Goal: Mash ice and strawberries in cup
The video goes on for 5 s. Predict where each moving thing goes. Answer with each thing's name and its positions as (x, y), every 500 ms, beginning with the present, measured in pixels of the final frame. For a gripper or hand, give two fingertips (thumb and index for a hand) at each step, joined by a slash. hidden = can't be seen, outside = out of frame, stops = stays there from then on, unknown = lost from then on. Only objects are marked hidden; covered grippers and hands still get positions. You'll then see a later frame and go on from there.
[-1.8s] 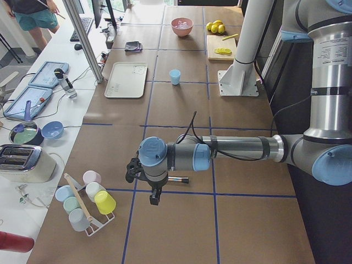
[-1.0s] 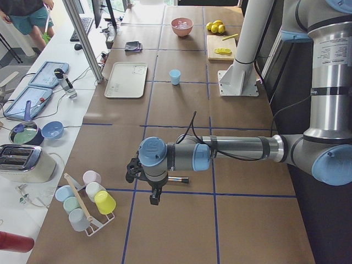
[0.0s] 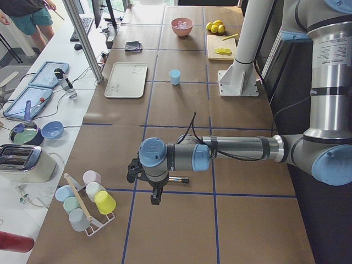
hand on the right: (52, 8)/(55, 9) (49, 10)/(52, 11) (47, 11)/(51, 12) (46, 10)/(50, 11) (45, 10)/(49, 11) (45, 11)/(48, 11) (44, 11)/(47, 12) (41, 13)/(44, 14) (39, 15)/(42, 15) (39, 14)/(42, 14) (41, 14)/(45, 14)
robot's right gripper: (180, 2)/outside (177, 6)/(177, 2) (176, 15)/(177, 11) (178, 18)/(181, 14) (181, 22)/(183, 18) (181, 23)/(184, 20) (180, 24)/(183, 20) (180, 24)/(181, 22) (179, 23)/(180, 22) (176, 19)/(176, 18) (174, 21)/(174, 19)

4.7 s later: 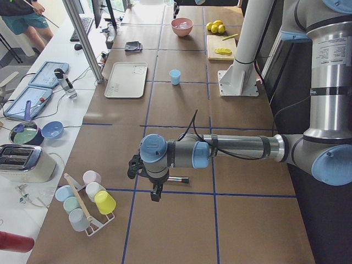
clear ice cube: (174, 18) (173, 24) (171, 29) (170, 37) (171, 52) (172, 66) hidden hidden hidden hidden hidden
hand on the left: outside outside outside (8, 19)/(6, 22) (7, 27)/(5, 30) (6, 36)/(4, 38) outside outside outside outside outside
hand on the right: (39, 13)/(42, 13) (43, 14)/(47, 14) (48, 15)/(52, 15) (52, 16)/(56, 16) (50, 16)/(54, 17) (49, 17)/(52, 19) (43, 16)/(46, 18) (35, 14)/(37, 17) (30, 15)/(32, 18) (34, 23)/(37, 25) (35, 22)/(38, 24)
robot's right gripper: (175, 18)/(175, 17) (175, 21)/(174, 20) (172, 27)/(171, 25) (171, 37)/(170, 36) (171, 54)/(171, 53) (172, 69)/(172, 67) (174, 72)/(174, 70) (174, 73)/(174, 66) (170, 68)/(170, 60) (167, 50)/(165, 44) (168, 35)/(165, 29)

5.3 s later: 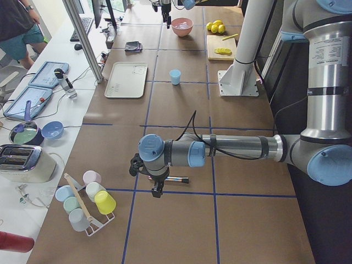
clear ice cube: (181, 25) (181, 25) (181, 25) (181, 25) (181, 25) (181, 25) (181, 24) (181, 23) (181, 22) (175, 18) (171, 23)
robot's right gripper: (169, 29)/(165, 23) (174, 23)/(170, 18) (180, 23)/(175, 19) (184, 24)/(180, 21) (185, 25)/(181, 23) (184, 26)/(180, 24) (184, 27)/(180, 24) (183, 26)/(182, 25) (183, 25)/(181, 24) (176, 18)/(175, 16) (168, 22)/(168, 20)

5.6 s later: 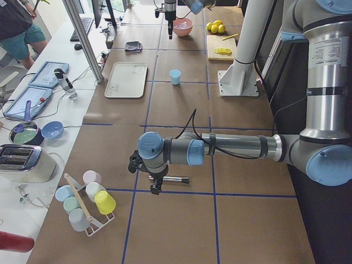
clear ice cube: (171, 38) (173, 57) hidden hidden hidden hidden hidden hidden hidden hidden hidden
hand on the left: outside (27, 18)/(23, 23) (25, 20)/(23, 25) (21, 22)/(22, 28) (19, 24)/(22, 31) (33, 17)/(38, 24) (37, 16)/(41, 20) outside outside outside outside
hand on the right: (32, 14)/(35, 16) outside outside outside (42, 5)/(46, 5) (47, 1)/(51, 1) outside outside outside (67, 26)/(71, 23) (67, 26)/(71, 23)
robot's right gripper: (171, 39)/(171, 38) (174, 58)/(175, 56) (176, 71)/(177, 68) (176, 72)/(177, 70) (176, 73)/(178, 68) (172, 65)/(173, 57) (173, 40)/(171, 34) (180, 24)/(176, 19) (188, 19)/(183, 15) (188, 21)/(184, 17) (187, 23)/(183, 20)

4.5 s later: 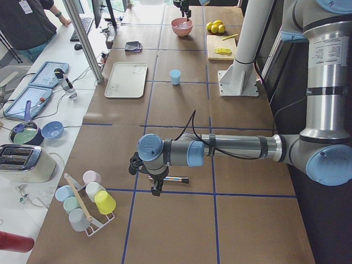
clear ice cube: (185, 24) (185, 24) (185, 24) (185, 24) (178, 26) (170, 28) (164, 32) (165, 44) (167, 55) (169, 63) (172, 68)
robot's right gripper: (189, 21)/(184, 17) (187, 23)/(183, 20) (187, 25)/(183, 22) (186, 24)/(185, 23) (180, 24)/(179, 23) (168, 25)/(168, 23) (163, 32)/(163, 31) (163, 43)/(163, 41) (166, 56)/(166, 54) (170, 68)/(171, 66) (174, 72)/(175, 70)

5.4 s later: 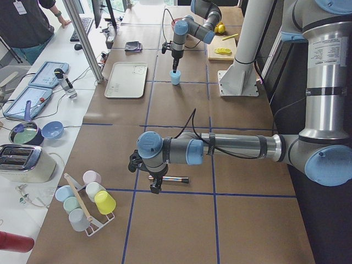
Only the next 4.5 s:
robot's left gripper: (160, 189)/(166, 170) (160, 189)/(166, 170) (158, 188)/(165, 169) (157, 186)/(164, 168) (152, 183)/(160, 165) (143, 177)/(153, 160) (142, 170)/(152, 154) (156, 159)/(161, 143) (167, 153)/(170, 139) (171, 147)/(174, 134)
robot's right gripper: (175, 73)/(176, 71) (175, 74)/(177, 68) (169, 68)/(171, 60) (157, 46)/(158, 40) (160, 23)/(158, 18) (173, 7)/(170, 2) (182, 2)/outside stops

